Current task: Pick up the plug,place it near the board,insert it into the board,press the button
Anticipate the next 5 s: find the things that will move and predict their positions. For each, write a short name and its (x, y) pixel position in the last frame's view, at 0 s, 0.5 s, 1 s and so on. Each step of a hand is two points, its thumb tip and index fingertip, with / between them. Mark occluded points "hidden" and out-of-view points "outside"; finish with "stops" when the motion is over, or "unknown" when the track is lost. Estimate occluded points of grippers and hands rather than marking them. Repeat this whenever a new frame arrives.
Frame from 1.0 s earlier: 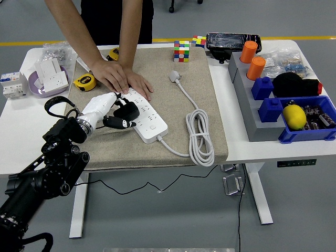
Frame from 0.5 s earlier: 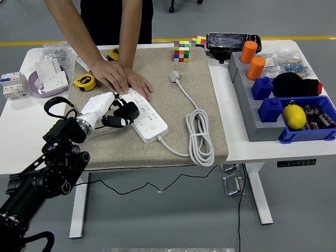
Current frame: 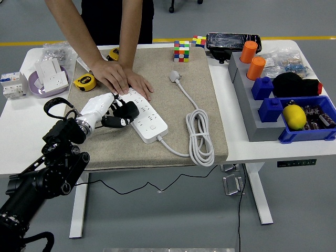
black power adapter plug: (126, 111) (126, 109) (124, 101) (107, 92) (89, 103) (92, 116) (93, 121) (93, 124) stops
white and black robot hand: (131, 120)/(124, 103) (131, 118)/(124, 101) (129, 109)/(121, 92) (114, 101)/(103, 83) (97, 111)/(85, 94) (100, 124)/(89, 108) (102, 126)/(90, 108) (99, 106)/(85, 90) (55, 60)/(53, 64) (6, 56)/(31, 60) (10, 55)/(29, 52)
human hand on the left: (121, 76)/(127, 92) (121, 76)/(127, 92) (121, 76)/(127, 92) (121, 76)/(127, 92) (121, 76)/(127, 92) (121, 76)/(127, 92) (121, 76)/(127, 92) (121, 76)/(127, 92) (121, 76)/(127, 92) (122, 75)/(127, 92) (117, 69)/(121, 85)

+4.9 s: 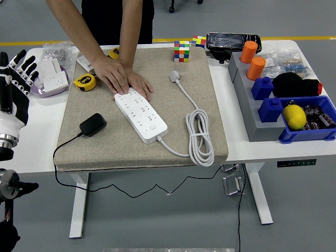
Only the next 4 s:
white power strip: (141, 115) (140, 115) (139, 115) (135, 114) stops
white and black robot hand: (3, 52)/(25, 50) (37, 64)/(44, 60) (64, 74)/(61, 67) (68, 73)/(65, 67) (68, 71)/(67, 66) (66, 73)/(64, 67) (66, 74)/(64, 68) (68, 75)/(66, 70) (69, 73)/(67, 69)
human hand on the left: (123, 75)/(127, 92) (93, 43)/(96, 55) (71, 18)/(73, 26) (86, 23)/(89, 30) (86, 74)/(85, 86) (87, 107)/(91, 119) (90, 122)/(89, 131) (89, 125)/(86, 133) (119, 68)/(115, 75)
human hand on the right: (113, 99)/(146, 100) (113, 100)/(147, 101) (113, 99)/(147, 102) (111, 97)/(145, 103) (111, 94)/(145, 104) (111, 94)/(145, 104) (111, 94)/(145, 104) (111, 94)/(145, 104) (113, 89)/(147, 103)

